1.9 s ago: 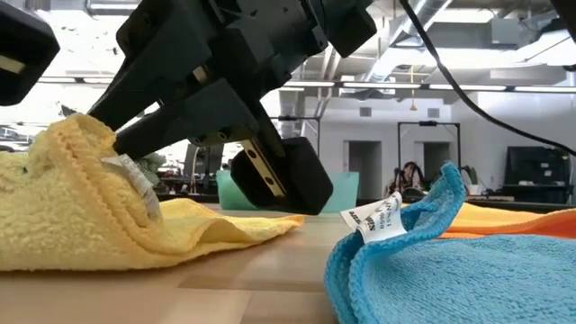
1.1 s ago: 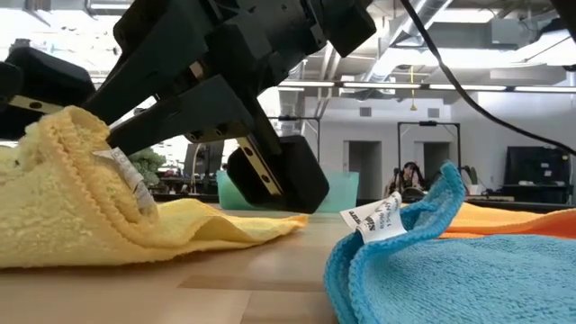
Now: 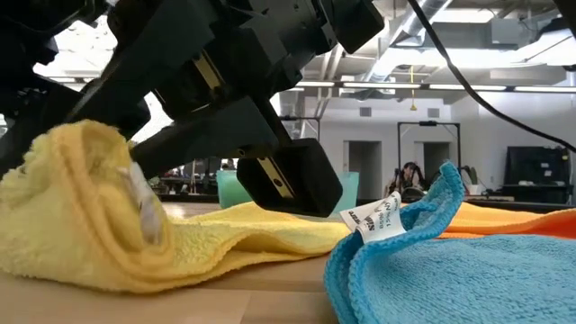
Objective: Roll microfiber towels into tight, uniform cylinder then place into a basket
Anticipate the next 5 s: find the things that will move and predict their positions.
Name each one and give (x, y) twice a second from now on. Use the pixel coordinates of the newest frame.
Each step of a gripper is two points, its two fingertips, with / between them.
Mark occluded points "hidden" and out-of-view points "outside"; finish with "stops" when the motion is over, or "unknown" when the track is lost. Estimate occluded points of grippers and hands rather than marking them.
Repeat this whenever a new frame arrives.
yellow microfiber towel: (128, 220) (133, 223) (148, 220) (163, 222) (178, 225) (185, 226) (185, 227) (178, 225) (178, 225) (178, 225) (161, 217)
robot's left gripper: (34, 225)/outside (34, 225)/outside (41, 207)/outside (132, 195)/(78, 189) (142, 194)/(85, 191) (163, 195)/(116, 190) (164, 197)/(120, 193) (142, 210)/(95, 208) (146, 207)/(101, 203) (158, 200)/(112, 196) (159, 189)/(106, 182)
robot's right gripper: (30, 172)/(71, 206) outside/(95, 212) (115, 16)/(187, 99) outside/(195, 38) (203, 52)/(247, 106) (113, 124)/(163, 154) (139, 218)/(143, 219) (131, 190)/(135, 192) (238, 119)/(239, 119) (318, 218)/(318, 218) (298, 245)/(298, 245)

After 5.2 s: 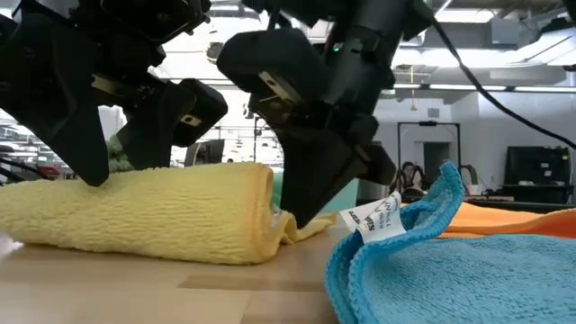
yellow microfiber towel: (155, 214) (148, 210) (148, 210) (150, 210) (159, 213) (168, 216) (168, 217) (168, 217) (170, 216) (182, 215) (188, 215)
robot's left gripper: (159, 189)/(106, 182) (181, 190)/(138, 190) (190, 144)/(157, 136) (84, 135)/outside (141, 202)/(85, 208) (176, 216)/(141, 221) (166, 222)/(127, 227) (162, 227)/(121, 226) (166, 228)/(128, 223) (191, 217)/(162, 216) (193, 216)/(165, 215)
robot's right gripper: (288, 240)/(288, 240) (265, 227)/(266, 228) (265, 226)/(266, 226) (265, 226)/(265, 226) (267, 226)/(267, 226) (264, 225)/(267, 226) (291, 143)/(293, 145) (319, 63)/(320, 70) (291, 142)/(284, 162) (264, 160)/(251, 151) (275, 222)/(259, 203)

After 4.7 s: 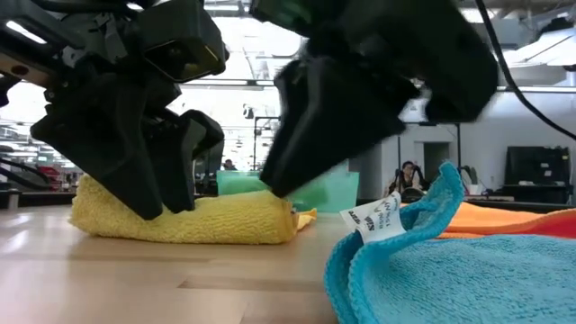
yellow microfiber towel: (186, 214) (189, 216) (190, 216) (191, 214) (190, 211) (167, 211) (148, 195) (162, 195) (191, 195) (222, 195) (226, 198)
robot's left gripper: (191, 216)/(162, 216) (195, 212)/(167, 210) (184, 215)/(153, 212) (176, 220)/(144, 218) (163, 189)/(135, 186) (170, 179)/(151, 182) (121, 168)/(88, 167) (66, 129)/outside (89, 184)/(21, 192) (154, 178)/(110, 185) (170, 174)/(127, 180)
robot's right gripper: (278, 196)/(265, 180) (273, 254)/(256, 229) (264, 243)/(258, 227) (259, 233)/(260, 225) (258, 229)/(258, 229) (247, 215)/(247, 215) (221, 164)/(221, 164) (220, 170)/(220, 170) (202, 143)/(202, 143) (212, 152)/(214, 156) (210, 148)/(223, 170)

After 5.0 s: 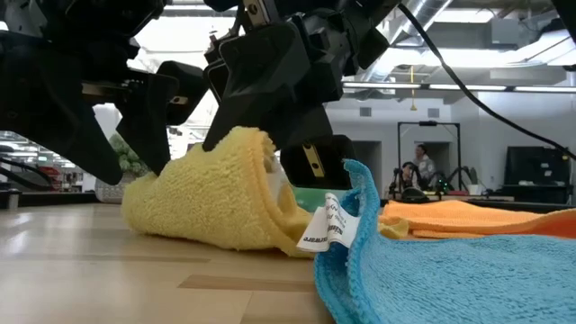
yellow microfiber towel: (226, 198) (239, 212) (243, 212) (246, 212) (245, 212) (245, 211) (249, 210) (251, 213) (251, 218) (252, 223) (252, 224)
robot's left gripper: (170, 174)/(127, 180) (177, 174)/(137, 180) (184, 172)/(145, 178) (216, 168)/(187, 172) (226, 214)/(198, 220) (231, 223)/(206, 229) (226, 226)/(217, 219) (227, 221)/(219, 214) (231, 218)/(220, 213) (192, 173)/(170, 169) (190, 178)/(155, 186)
robot's right gripper: (210, 148)/(223, 170) (242, 96)/(259, 121) (298, 177)/(313, 187) (273, 225)/(292, 234) (257, 221)/(277, 231) (292, 205)/(311, 213) (301, 106)/(314, 120) (247, 165)/(265, 178) (274, 228)/(295, 236) (284, 232)/(303, 240) (281, 231)/(301, 241)

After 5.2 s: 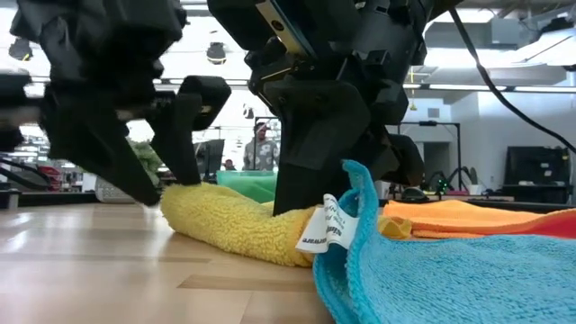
yellow microfiber towel: (252, 225) (258, 229) (254, 226) (238, 226) (221, 221) (208, 214) (205, 208) (202, 202) (200, 199) (199, 203) (198, 210)
robot's left gripper: (198, 190)/(162, 202) (217, 211)/(185, 227) (197, 220)/(195, 221) (150, 241)/(150, 241) (112, 238)/(111, 238) (134, 221)/(133, 221) (137, 190)/(137, 190) (123, 189)/(123, 188) (135, 204)/(135, 204) stops
robot's right gripper: (280, 231)/(300, 240) (268, 224)/(289, 236) (266, 224)/(283, 234) (263, 206)/(278, 217) (327, 105)/(333, 116) (364, 64)/(364, 79) (312, 48)/(316, 71) (285, 105)/(289, 110) (255, 88)/(258, 101) (216, 145)/(227, 155) (233, 206)/(241, 209)

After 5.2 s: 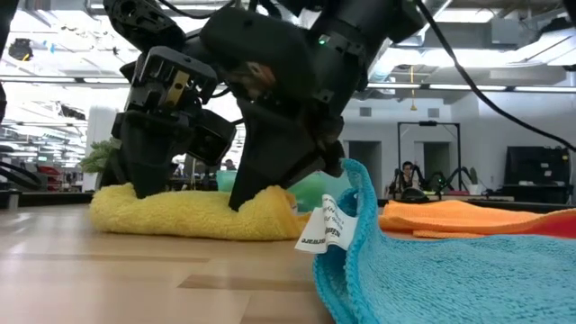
yellow microfiber towel: (198, 213) (204, 210) (208, 208) (208, 208) (213, 211) (218, 213) (214, 211) (222, 211) (227, 211) stops
robot's left gripper: (144, 213)/(146, 209) (154, 200)/(162, 177) (172, 124)/(161, 102) (155, 117)/(127, 95) (171, 214)/(145, 203) (184, 207)/(164, 192) (198, 174)/(179, 162) (213, 212)/(200, 208) stops
robot's right gripper: (233, 208)/(240, 211) (238, 212)/(245, 216) (243, 215)/(250, 218) (243, 215)/(250, 218) (243, 215)/(250, 218) (242, 215)/(254, 221) (241, 214)/(256, 221) (241, 210)/(256, 218) (280, 94)/(289, 112) (377, 108)/(379, 116) (305, 113)/(318, 137)

